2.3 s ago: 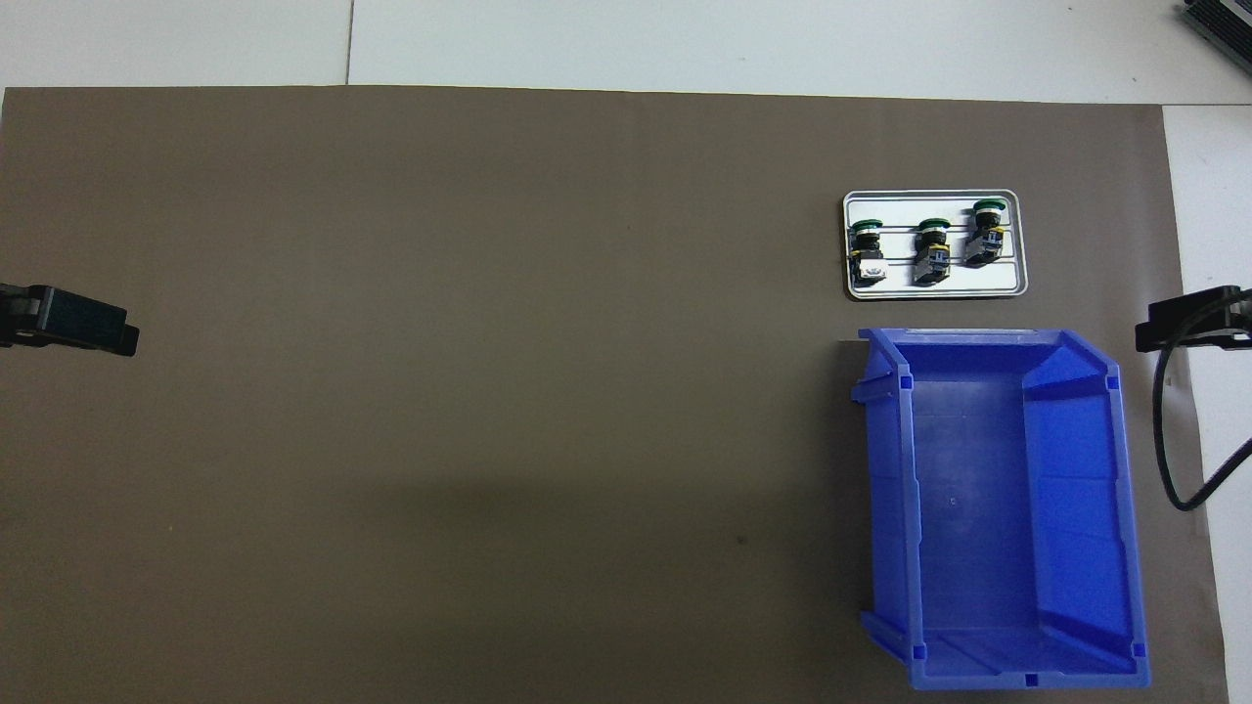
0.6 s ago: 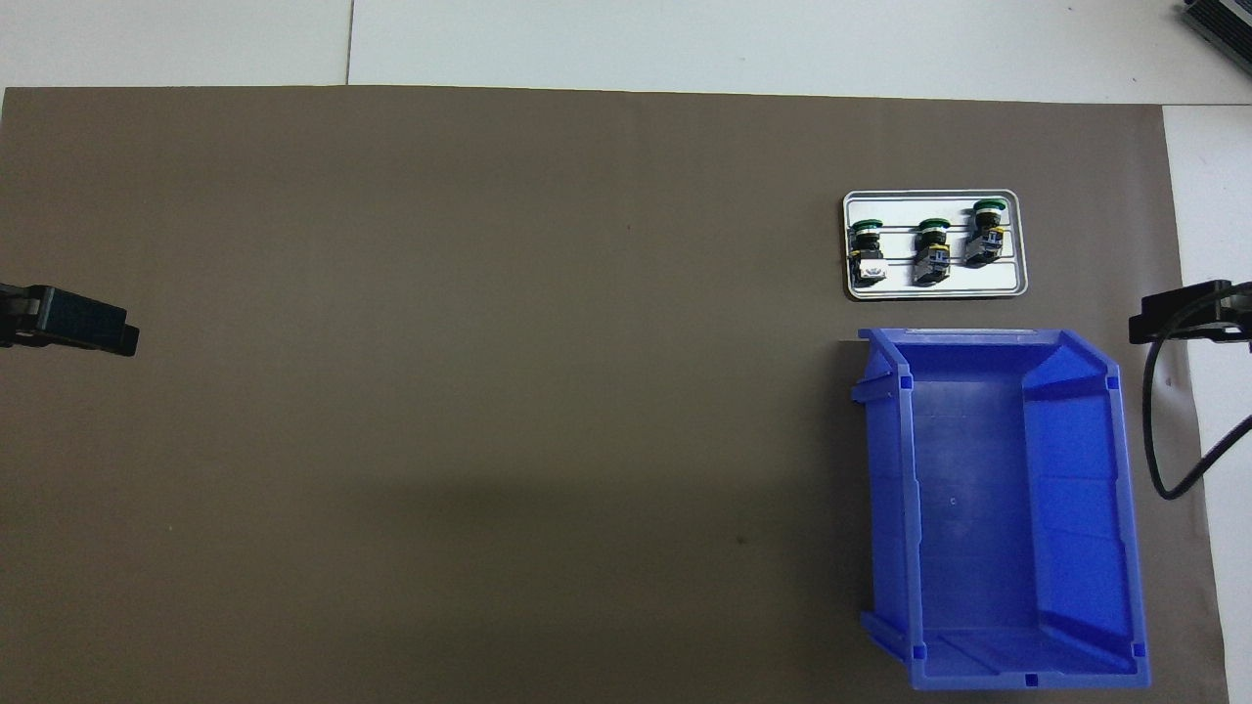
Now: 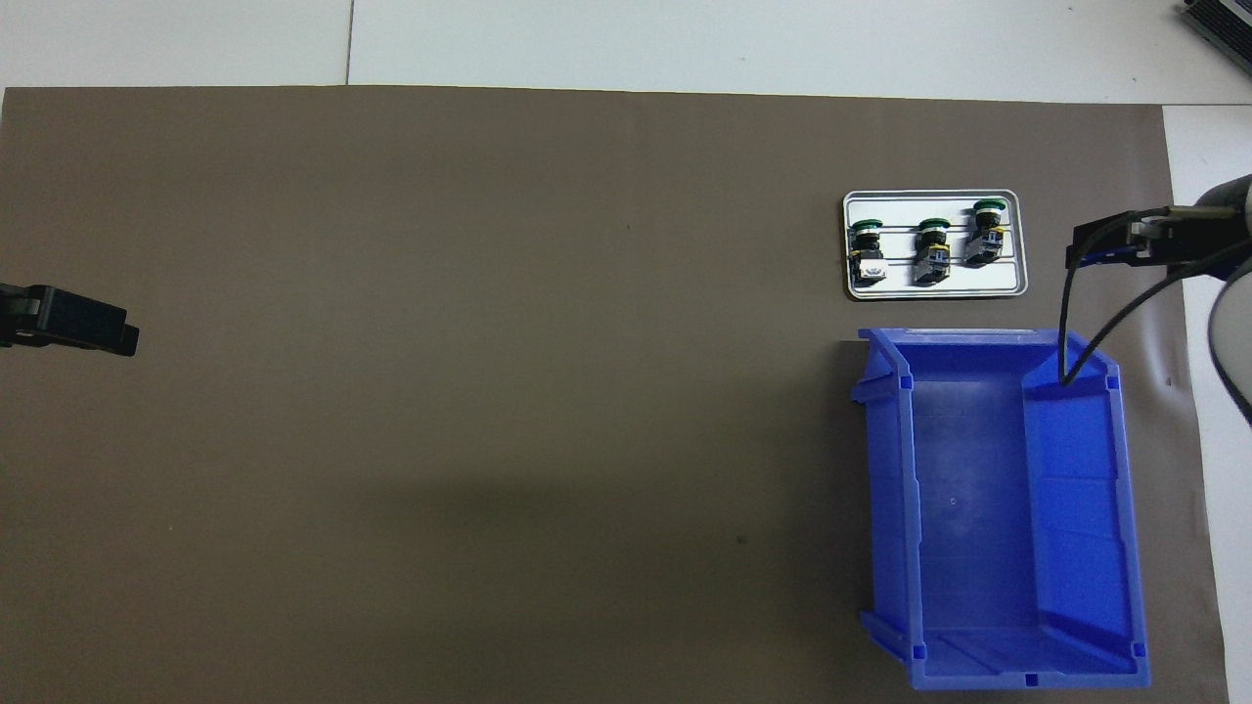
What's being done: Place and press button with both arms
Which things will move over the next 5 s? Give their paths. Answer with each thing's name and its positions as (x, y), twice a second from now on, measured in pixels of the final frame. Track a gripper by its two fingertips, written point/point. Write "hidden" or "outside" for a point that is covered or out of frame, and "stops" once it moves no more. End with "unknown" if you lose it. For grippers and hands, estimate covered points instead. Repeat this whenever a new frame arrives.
green push button: (931, 250) (931, 250) (931, 250) (931, 250) (931, 246) (939, 221) (949, 196) hidden hidden hidden hidden
robot's right gripper: (1159, 262)/(1064, 253) (1014, 226)/(939, 223) (977, 242)/(909, 246) (970, 256)/(904, 260) (955, 265)/(912, 267) (952, 231)/(928, 230) (935, 204)/(910, 191) (748, 249)/(734, 224) (595, 336)/(593, 309) (568, 396)/(567, 371) (576, 412)/(575, 389)

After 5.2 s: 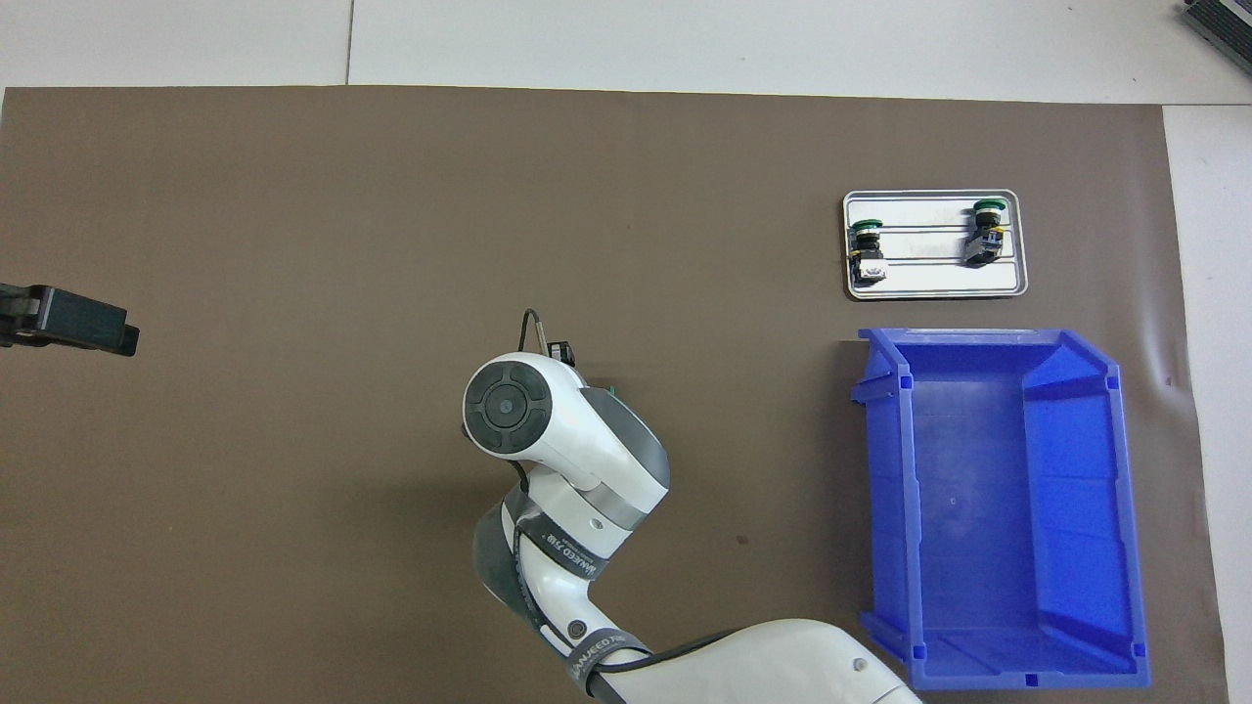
robot's left gripper: (122, 340)/(5, 333) (122, 340)/(5, 333) (122, 340)/(5, 333) (122, 340)/(5, 333) (122, 340)/(5, 333) (123, 347)/(7, 341) (179, 362)/(72, 333) (307, 370)/(228, 316) (395, 389)/(351, 318) (527, 404)/(495, 335) (591, 438)/(561, 372)
robot's right gripper: (577, 421)/(574, 384) (621, 386)/(602, 312) (767, 323)/(717, 252) (984, 268)/(900, 223) (1171, 290)/(1064, 267) outside/(1195, 300) outside/(1166, 304) outside/(1156, 311) (1250, 327)/(1139, 314) outside/(1138, 330) (1250, 340)/(1137, 335)

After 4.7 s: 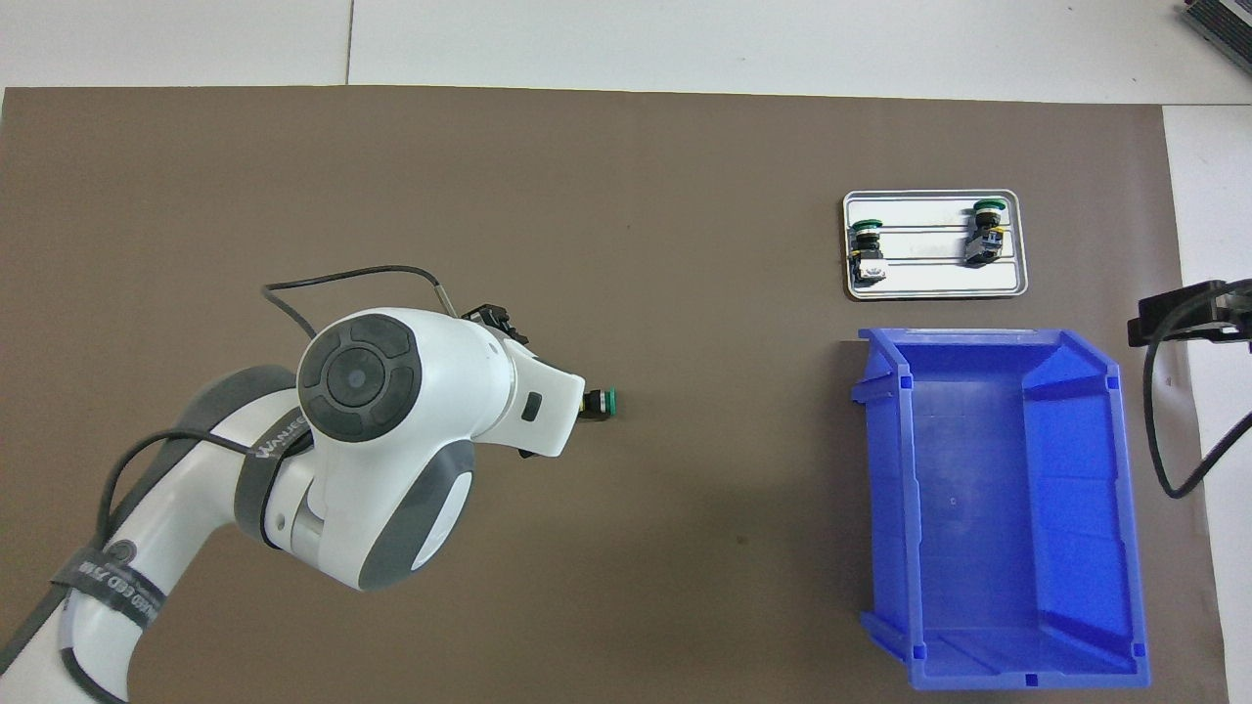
green push button: (583, 403) (583, 403) hidden hidden hidden hidden hidden (546, 334) (515, 316) (467, 322) (422, 319)
robot's left gripper: (553, 413)/(522, 344) (610, 446)/(581, 384) (624, 445)/(597, 387) (622, 435)/(599, 378) (614, 429)/(595, 377) (611, 412)/(601, 386) (607, 385)/(598, 361) (565, 345)/(550, 323) (532, 322)/(516, 301) (475, 330)/(461, 309) (430, 328)/(418, 307)

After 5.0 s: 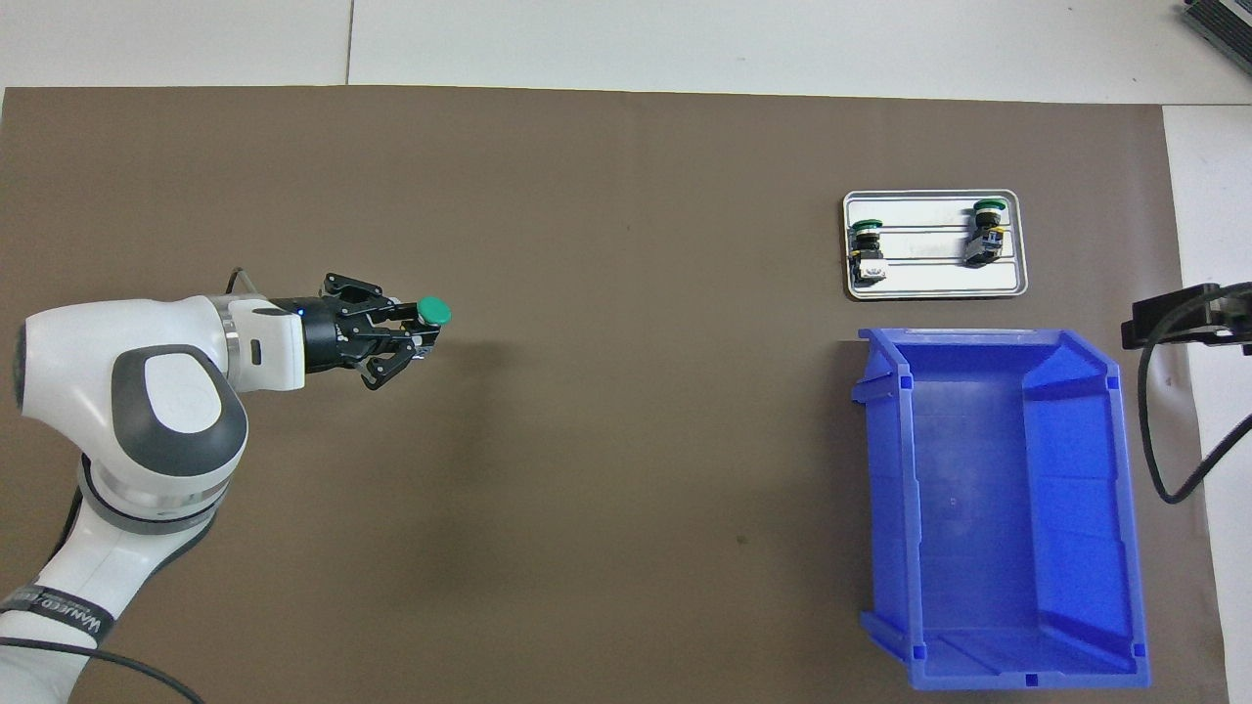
green push button: (423, 319) (409, 315) (431, 320) (474, 324) (493, 329) (507, 346) (512, 360) (510, 365) stops
robot's left gripper: (434, 328)/(421, 307) (416, 318)/(402, 296) (435, 318)/(421, 298) (483, 330)/(469, 309) (499, 331)/(485, 310) (516, 352)/(503, 331) (519, 366)/(506, 344) stops

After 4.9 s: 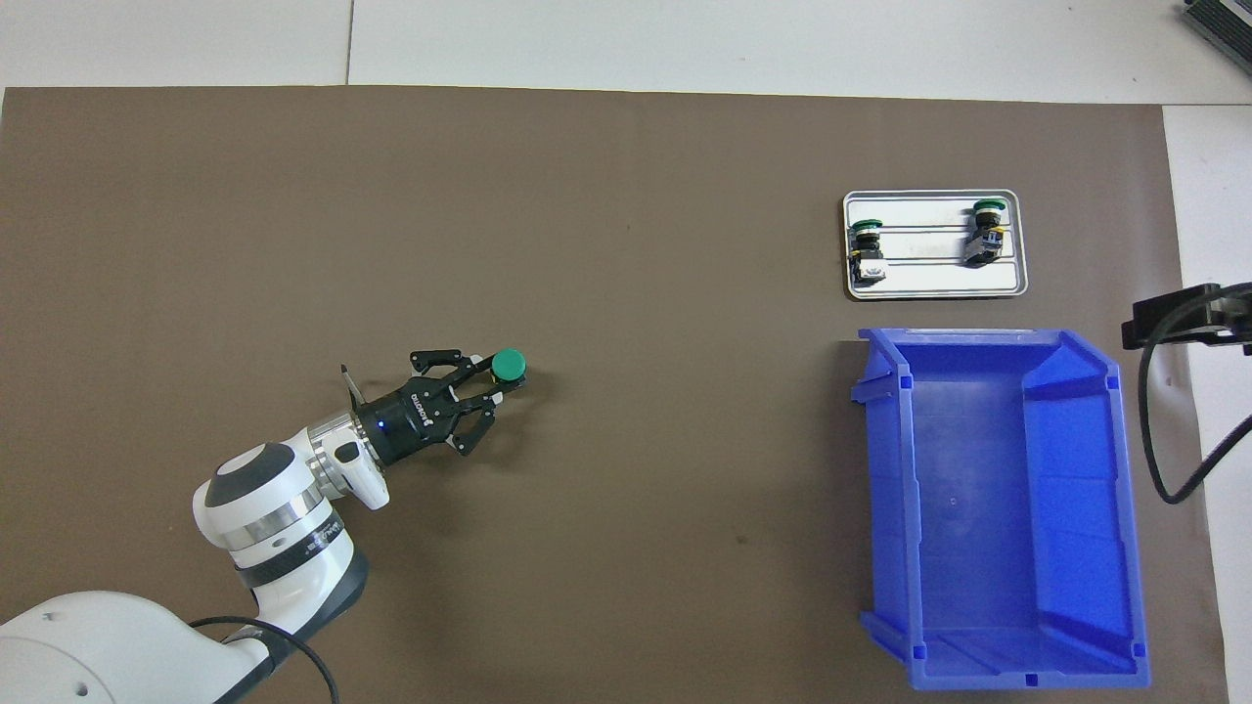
green push button: (509, 370) (499, 372) (497, 377) (498, 384) (499, 391) (501, 401) stops
robot's left gripper: (515, 375)/(503, 353) (510, 374)/(496, 349) (508, 378)/(487, 341) (499, 375)/(476, 338) (507, 390)/(478, 342) (519, 408)/(487, 350) (527, 414)/(497, 358) (526, 412)/(497, 359) (520, 397)/(490, 345) (492, 362)/(451, 315) (467, 343)/(422, 300)

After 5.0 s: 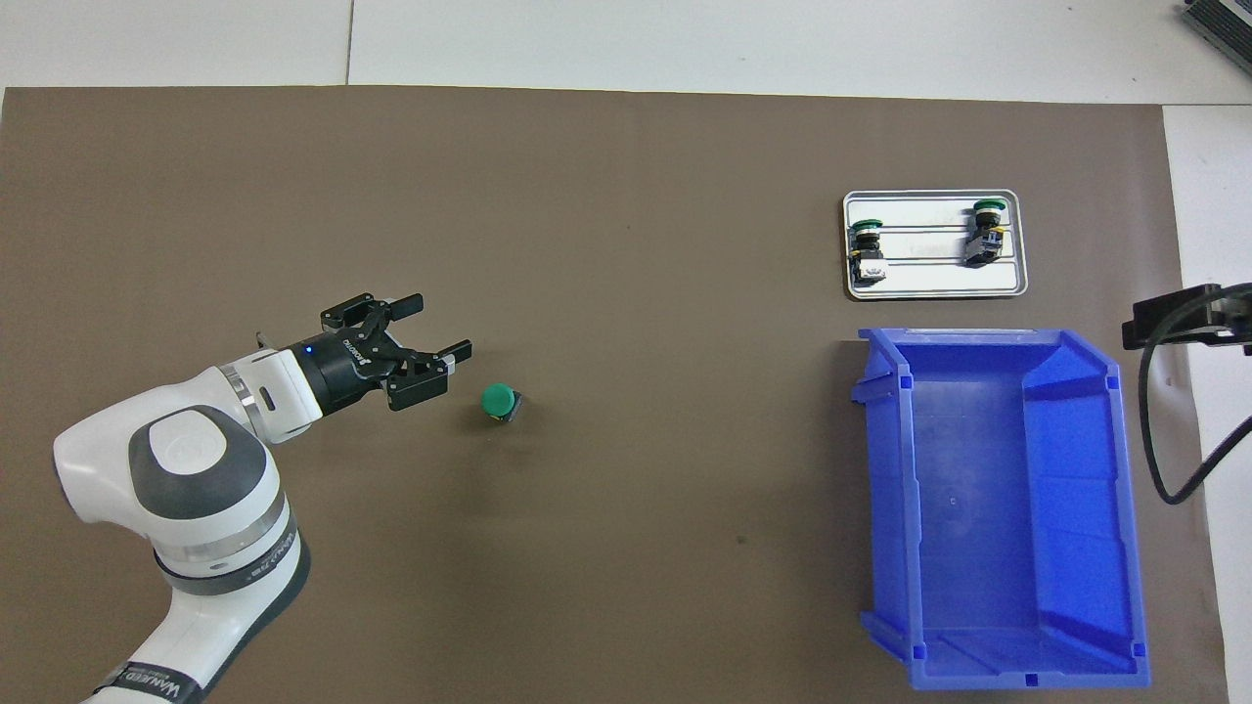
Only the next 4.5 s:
robot's left gripper: (465, 340)/(420, 298) (473, 334)/(420, 301) (448, 334)/(395, 297) (456, 327)/(386, 300) (502, 367)/(472, 359) (485, 395)/(485, 395) (496, 403)/(495, 403) (503, 398)/(502, 398) (500, 399)/(499, 399) (471, 390)/(465, 389)

